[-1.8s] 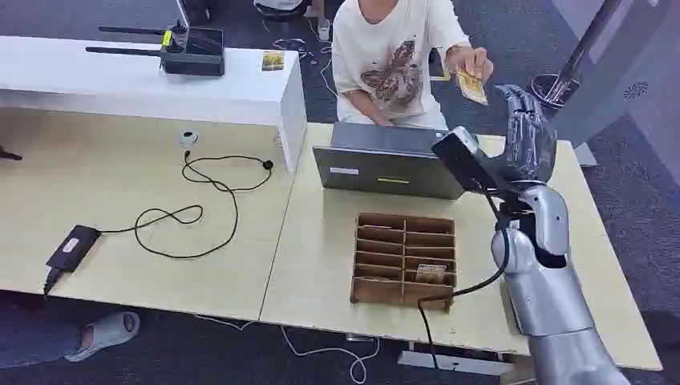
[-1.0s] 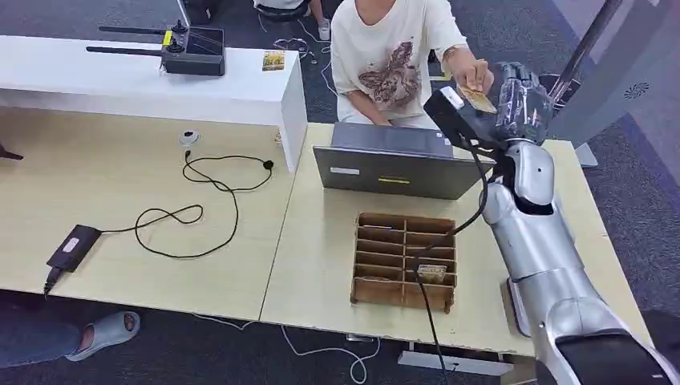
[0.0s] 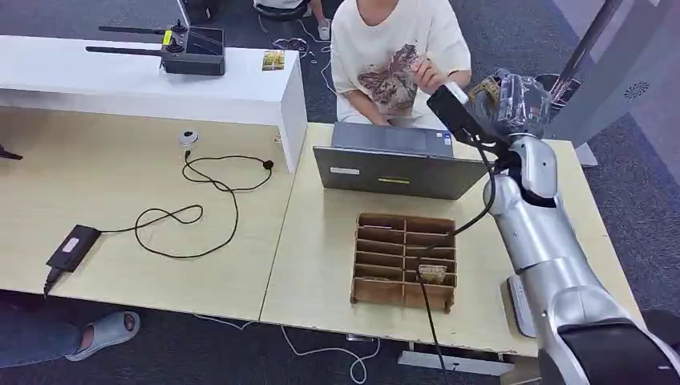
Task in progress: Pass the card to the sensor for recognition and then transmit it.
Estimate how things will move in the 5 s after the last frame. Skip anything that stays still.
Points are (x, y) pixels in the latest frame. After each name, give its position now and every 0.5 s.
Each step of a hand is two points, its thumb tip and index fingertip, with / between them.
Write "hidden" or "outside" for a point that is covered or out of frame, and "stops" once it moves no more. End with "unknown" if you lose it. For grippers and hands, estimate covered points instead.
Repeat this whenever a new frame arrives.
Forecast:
yellow printed card: (486, 90) (510, 116) (535, 146) (559, 192) (563, 226) (567, 259) (555, 271) (547, 283) (556, 300) (561, 311) (557, 311)
robot hand: (486, 94)/(495, 79) (513, 117)/(526, 105) (540, 144)/(558, 135) (565, 189)/(584, 178) (568, 222)/(587, 211) (572, 256)/(591, 245) (559, 268)/(578, 257) (550, 280)/(570, 271) (560, 298)/(578, 290) (565, 309)/(584, 301) (561, 307)/(579, 299)
human hand on the right: (421, 64)/(413, 68) (434, 100)/(427, 101) (444, 130)/(439, 128) outside outside outside outside outside outside outside outside
human hand on the left: (390, 123)/(388, 130) (395, 124)/(393, 130) (399, 124)/(397, 131) (402, 124)/(400, 131) (395, 124)/(393, 131) (388, 124)/(386, 131) (396, 124)/(394, 131) (403, 124)/(401, 131) stops

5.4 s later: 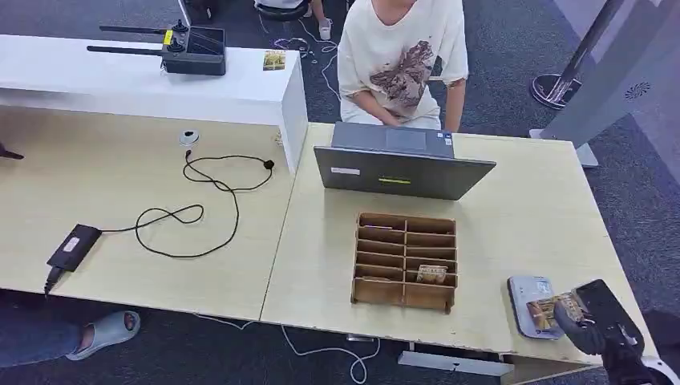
yellow printed card: (555, 312) (560, 313) (556, 314) (550, 296) (546, 262) (532, 201) (504, 124) (485, 84) (466, 75) (454, 72) (444, 70)
robot hand: (559, 307)/(576, 300) (564, 309)/(579, 301) (560, 310)/(574, 300) (554, 293)/(571, 284) (551, 260)/(570, 250) (539, 200)/(554, 187) (511, 126)/(522, 107) (493, 86)/(501, 65) (475, 76)/(480, 53) (461, 74)/(469, 49) (449, 82)/(470, 24)
human hand on the right: outside outside outside outside outside outside outside (403, 91)/(395, 96) (422, 83)/(414, 97) (439, 77)/(440, 95) (437, 75)/(440, 95)

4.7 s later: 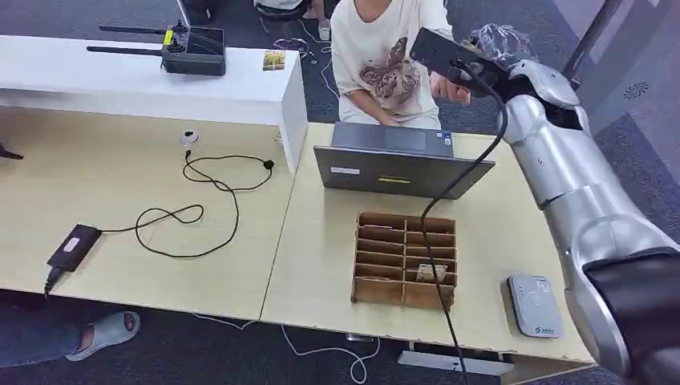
yellow printed card: (452, 71) (436, 72) (410, 81) hidden hidden hidden hidden hidden (374, 114) (370, 114) (356, 118)
robot hand: (458, 74)/(467, 48) (448, 83)/(478, 13) (466, 83)/(516, 10) (503, 144)/(561, 68) (510, 247)/(590, 181) (487, 278)/(548, 224) (481, 280)/(492, 264) (447, 272)/(452, 251) (417, 263)/(427, 238) (411, 254)/(415, 233) (441, 267)/(447, 247)
human hand on the right: (442, 77)/(448, 94) (430, 75)/(430, 94) (406, 88)/(401, 95) (405, 125)/(401, 130) (408, 125)/(405, 131) (409, 116)/(408, 127) (398, 101)/(397, 114) (384, 105)/(382, 117) (379, 108)/(378, 120) (372, 105)/(371, 117) (361, 116)/(359, 122)
human hand on the left: (401, 124)/(398, 131) (399, 124)/(397, 131) (394, 124)/(392, 131) (396, 124)/(394, 131) (398, 122)/(397, 130) (406, 114)/(406, 126) (395, 102)/(396, 116) (356, 111)/(353, 121) (328, 119)/(323, 127) stops

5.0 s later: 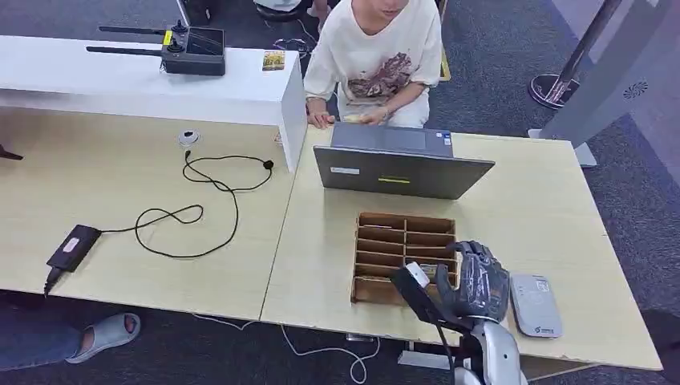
yellow printed card: (376, 283) (376, 283) (376, 283) (376, 283) (376, 283) (376, 283) (376, 282) (377, 280) (379, 274) stops
robot hand: (441, 267)/(447, 247) (434, 265)/(440, 247) (429, 264)/(434, 248) (430, 268)/(435, 251) (429, 273)/(438, 247) (428, 278)/(442, 247) (434, 285)/(447, 259) (442, 291)/(448, 270) (442, 291)/(447, 271) (437, 283)/(442, 263) (429, 279)/(443, 242)
human hand on the right: (361, 116)/(359, 122) (359, 116)/(356, 123) (357, 116)/(352, 123) (363, 118)/(358, 125) (359, 115)/(354, 123) (351, 110)/(344, 120) (363, 105)/(357, 115) (393, 94)/(391, 102) (400, 94)/(398, 103) (398, 91)/(396, 102) (395, 91)/(393, 101)
human hand on the left: (333, 119)/(325, 127) (333, 120)/(325, 127) (343, 120)/(330, 124) (358, 120)/(348, 125) (356, 118)/(349, 125) (348, 114)/(338, 123) (362, 109)/(355, 120) (395, 103)/(402, 116) (405, 105)/(411, 117) (405, 104)/(411, 116) (400, 103)/(406, 115)

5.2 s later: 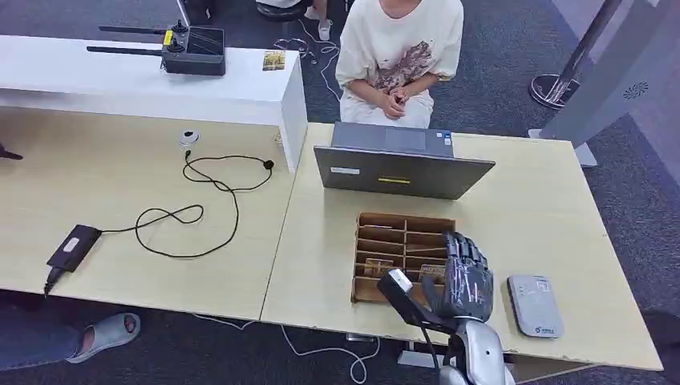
robot hand: (426, 278)/(443, 234) (429, 277)/(441, 245) (433, 278)/(441, 254) (439, 286)/(451, 257) (441, 287)/(454, 256) (441, 285)/(453, 255) (439, 282)/(449, 255) (437, 279)/(444, 254) (432, 278)/(439, 253) (432, 278)/(438, 257) (435, 273)/(439, 265)

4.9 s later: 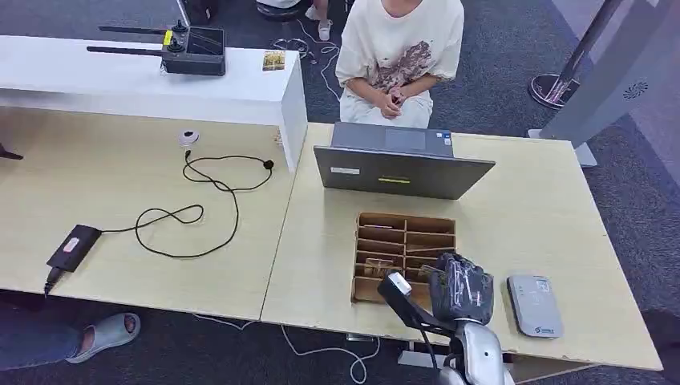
yellow printed card: (433, 273) (433, 273) (428, 271) (417, 270) (417, 254) (425, 228) (419, 198) (417, 139) (409, 77) (410, 65) (417, 68)
robot hand: (435, 273)/(439, 265) (435, 273)/(439, 265) (427, 272)/(432, 262) (415, 272)/(419, 261) (420, 260)/(423, 250) (437, 237)/(439, 230) (440, 208)/(438, 201) (437, 151)/(436, 140) (422, 83)/(422, 73) (417, 72)/(417, 61) (418, 73)/(416, 61)
human hand on the right: (392, 91)/(390, 101) (392, 91)/(390, 101) (392, 91)/(390, 101) (392, 91)/(390, 101) (392, 91)/(390, 101) (392, 91)/(390, 101) (392, 91)/(391, 101) (393, 92)/(394, 103) (395, 99)/(393, 108) (401, 103)/(400, 112) (404, 106)/(405, 114)
human hand on the left: (395, 103)/(401, 115) (395, 103)/(401, 115) (395, 103)/(401, 115) (395, 103)/(401, 115) (395, 103)/(401, 115) (395, 103)/(401, 115) (397, 102)/(401, 115) (402, 97)/(398, 113) (390, 93)/(392, 103) (398, 71)/(400, 80) (407, 67)/(409, 77)

